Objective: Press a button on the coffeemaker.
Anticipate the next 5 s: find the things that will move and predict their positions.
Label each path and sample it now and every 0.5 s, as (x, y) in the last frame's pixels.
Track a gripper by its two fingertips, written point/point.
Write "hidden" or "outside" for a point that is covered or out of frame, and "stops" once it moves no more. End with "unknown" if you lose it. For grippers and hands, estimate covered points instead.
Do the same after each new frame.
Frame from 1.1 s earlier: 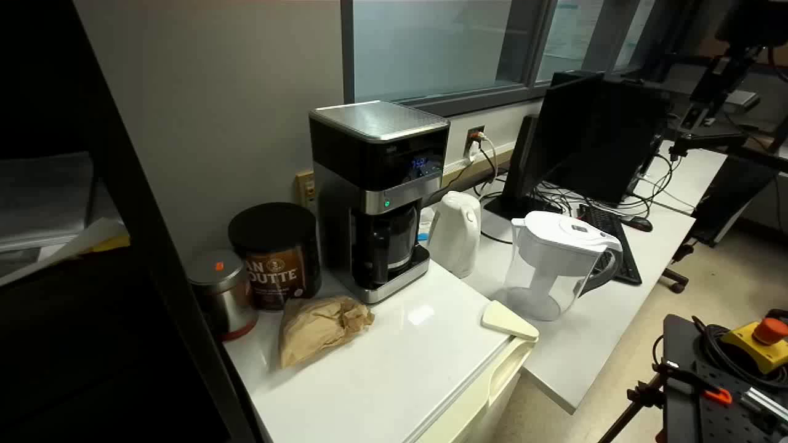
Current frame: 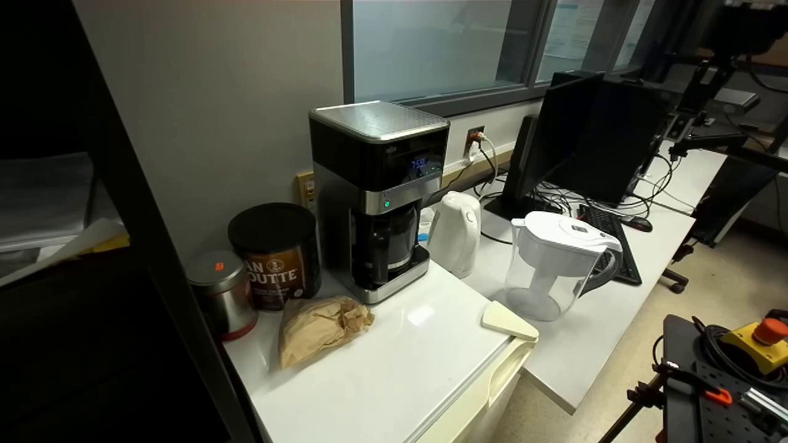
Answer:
gripper: (687, 122)/(671, 140) (631, 136)/(632, 164) (580, 166)/(587, 186) (536, 181)/(536, 182) (501, 186)/(502, 186) (478, 181)/(478, 181) (459, 182)/(459, 183) (445, 180)/(445, 181) (438, 178)/(438, 179) stops

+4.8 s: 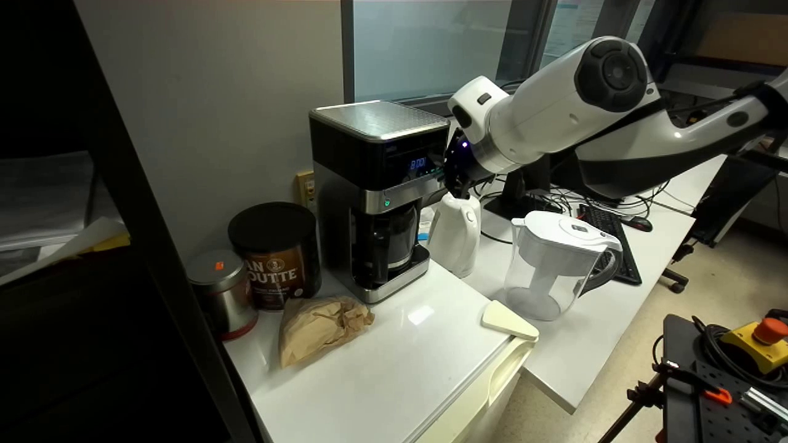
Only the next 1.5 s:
gripper: (438, 178)/(438, 179) (439, 177)/(439, 178) (458, 180)/(458, 181) (476, 182)/(476, 183)

